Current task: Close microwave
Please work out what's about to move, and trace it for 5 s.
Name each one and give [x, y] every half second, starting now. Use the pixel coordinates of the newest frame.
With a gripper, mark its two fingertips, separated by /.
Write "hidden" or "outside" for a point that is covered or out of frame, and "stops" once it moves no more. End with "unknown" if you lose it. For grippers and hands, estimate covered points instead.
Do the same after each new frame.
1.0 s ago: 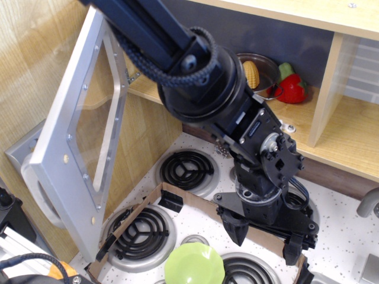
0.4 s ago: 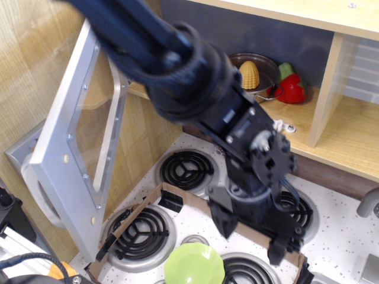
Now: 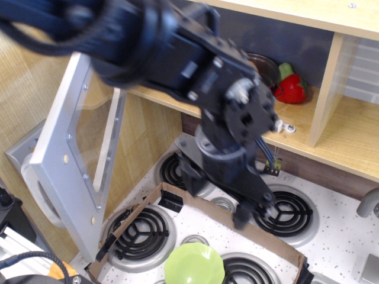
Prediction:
gray microwave door: [85, 130] [85, 130] [85, 130] [85, 130] [85, 130] [89, 129] [119, 123] [162, 109] [207, 92] [218, 83] [222, 77]
black robot gripper: [193, 195]/[239, 228] [133, 128]/[168, 166] [81, 78]/[108, 123] [50, 62]/[71, 109] [31, 52]/[46, 98] [26, 67]/[40, 112] [64, 100]/[85, 139] [129, 113]/[155, 146] [193, 115]/[221, 145] [213, 101]/[242, 129] [224, 87]/[252, 115]

